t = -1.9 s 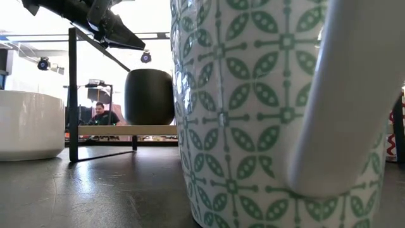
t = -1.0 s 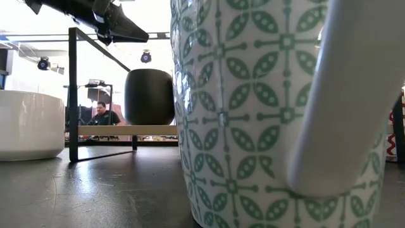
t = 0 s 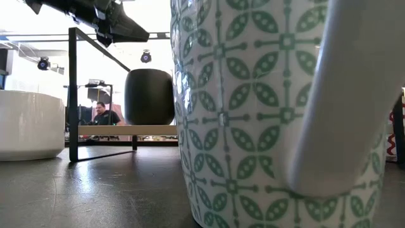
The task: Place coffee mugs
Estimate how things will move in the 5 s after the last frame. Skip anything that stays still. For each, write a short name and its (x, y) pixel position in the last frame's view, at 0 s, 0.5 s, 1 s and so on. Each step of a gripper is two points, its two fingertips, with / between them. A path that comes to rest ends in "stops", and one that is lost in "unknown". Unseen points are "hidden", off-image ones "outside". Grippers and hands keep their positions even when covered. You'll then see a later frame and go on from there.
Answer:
mug with red squiggles: (392, 129) (392, 129) (392, 127) (390, 116) (386, 101) hidden hidden hidden hidden hidden hidden

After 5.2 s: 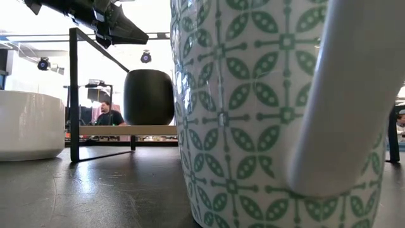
white mug: (18, 125) (18, 125) (18, 125) (18, 125) (18, 125) (18, 125) (18, 125) (18, 125) (23, 113) (35, 81) (50, 59)
left gripper: (149, 37)/(146, 44) (148, 37)/(146, 44) (148, 37)/(146, 44) (147, 35)/(145, 43) (129, 43)/(127, 51) (86, 66)/(84, 71) (49, 83)/(47, 81) (27, 99)/(28, 96) (30, 96)/(34, 93) (39, 66)/(42, 64) (52, 43)/(54, 41)

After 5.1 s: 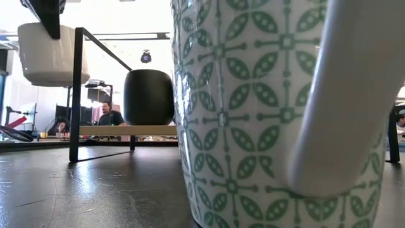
white mug: (53, 55) (29, 56) (19, 54) (9, 52) (27, 76) (27, 116) (28, 115) (29, 115) (30, 114) (34, 109) (42, 105)
left gripper: (55, 39)/(56, 37) (37, 30)/(39, 33) (18, 20)/(20, 23) (0, 10)/(0, 14) (0, 30)/(2, 34) (11, 77)/(19, 76) (3, 42)/(7, 45) (0, 44)/(1, 47) (3, 64)/(4, 66) (16, 50)/(22, 53) (14, 38)/(21, 42)

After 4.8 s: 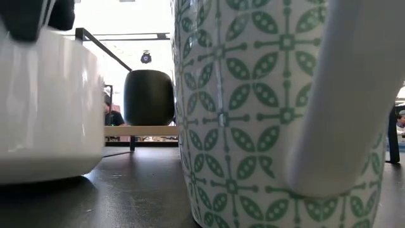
white mug: (37, 105) (51, 104) (51, 104) (53, 106) (65, 75) (89, 58) (115, 66) (142, 74) (147, 75) (134, 80) (125, 92)
left gripper: (24, 42)/(33, 46) (0, 32)/(3, 37) (0, 32)/(0, 37) (2, 45)/(11, 47) outside outside outside (128, 55)/(134, 54) (130, 57)/(135, 55) (117, 63)/(124, 62) (108, 74)/(116, 72)

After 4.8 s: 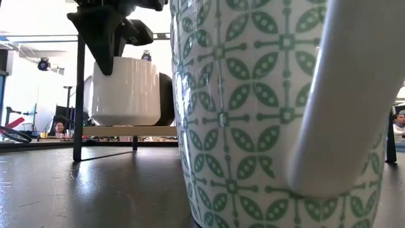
left gripper: (107, 75)/(115, 73) (109, 72)/(118, 71) (126, 53)/(131, 52) (145, 18)/(149, 17) outside outside outside outside outside outside outside

